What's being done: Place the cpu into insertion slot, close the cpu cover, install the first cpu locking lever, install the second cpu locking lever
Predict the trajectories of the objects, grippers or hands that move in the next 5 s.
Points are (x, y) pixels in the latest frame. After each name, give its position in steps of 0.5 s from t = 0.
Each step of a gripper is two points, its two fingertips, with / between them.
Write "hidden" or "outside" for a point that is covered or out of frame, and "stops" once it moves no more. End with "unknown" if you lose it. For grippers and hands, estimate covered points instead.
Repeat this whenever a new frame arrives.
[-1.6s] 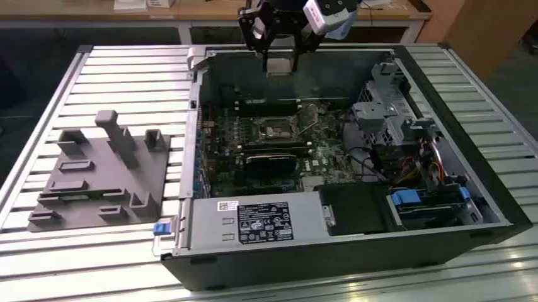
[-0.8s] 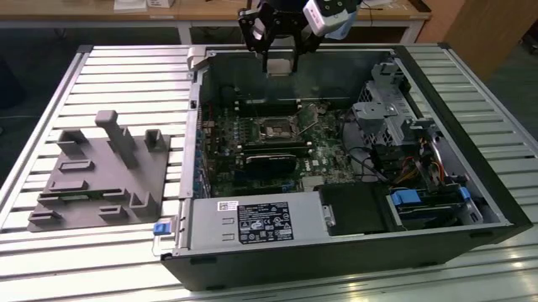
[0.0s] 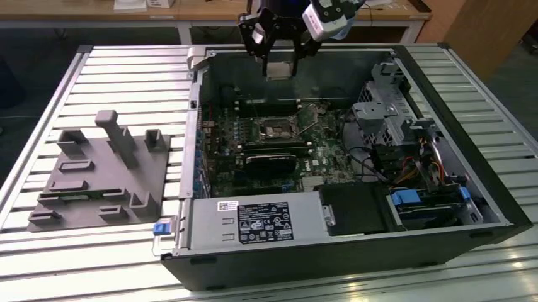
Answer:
silver CPU chip: (279, 71) (279, 74) (279, 77) (278, 80) (278, 83) (278, 87) (277, 90) (277, 94) (277, 98) (276, 101) (275, 102)
gripper: (290, 82)/(266, 82) (290, 85)/(266, 85) (289, 88)/(266, 88) (289, 90)/(266, 91) (289, 93)/(266, 94) (289, 97)/(266, 97) (288, 100)/(266, 101) (288, 103)/(266, 104) (287, 106)/(265, 107) stops

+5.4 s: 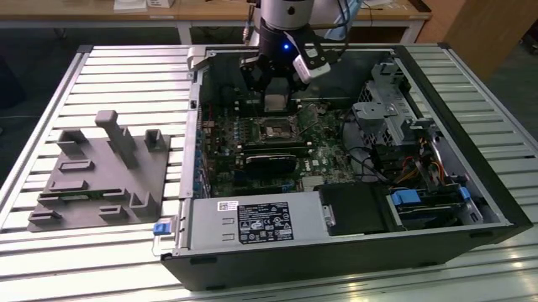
silver CPU chip: (275, 103) (275, 105) (277, 107) (279, 110) stops
gripper: (285, 110)/(264, 111) (285, 112)/(265, 112) (287, 114)/(266, 115) (288, 116)/(268, 117) (288, 119)/(268, 119) stops

